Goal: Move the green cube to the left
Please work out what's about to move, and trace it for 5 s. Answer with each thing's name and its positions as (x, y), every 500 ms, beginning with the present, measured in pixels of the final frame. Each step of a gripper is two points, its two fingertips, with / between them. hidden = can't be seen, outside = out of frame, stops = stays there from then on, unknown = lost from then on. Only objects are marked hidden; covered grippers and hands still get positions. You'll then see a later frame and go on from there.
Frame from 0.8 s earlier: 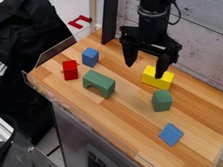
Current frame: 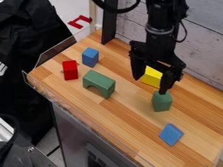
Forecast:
green cube: (162, 101) (162, 101) (162, 101) (162, 101) (162, 101) (162, 101) (158, 95) (151, 86) (139, 64) (120, 52) (113, 60)
black robot gripper: (136, 79)/(162, 94) (140, 85)/(163, 100) (144, 90)/(164, 107) (146, 92)/(164, 109) (146, 93)/(164, 109) (146, 94)/(164, 109) (144, 92)/(161, 106) (139, 87)/(155, 98) (128, 67)/(146, 76) (109, 56)/(127, 62) (102, 64)/(120, 70)

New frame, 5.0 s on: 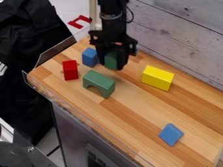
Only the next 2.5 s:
green cube: (113, 60) (113, 66) (114, 70) (114, 73) stops
black robot gripper: (102, 64)/(120, 70) (103, 70)/(120, 75) (102, 72)/(120, 77) (97, 63)/(122, 71) (101, 56)/(128, 65) (107, 67)/(135, 77)

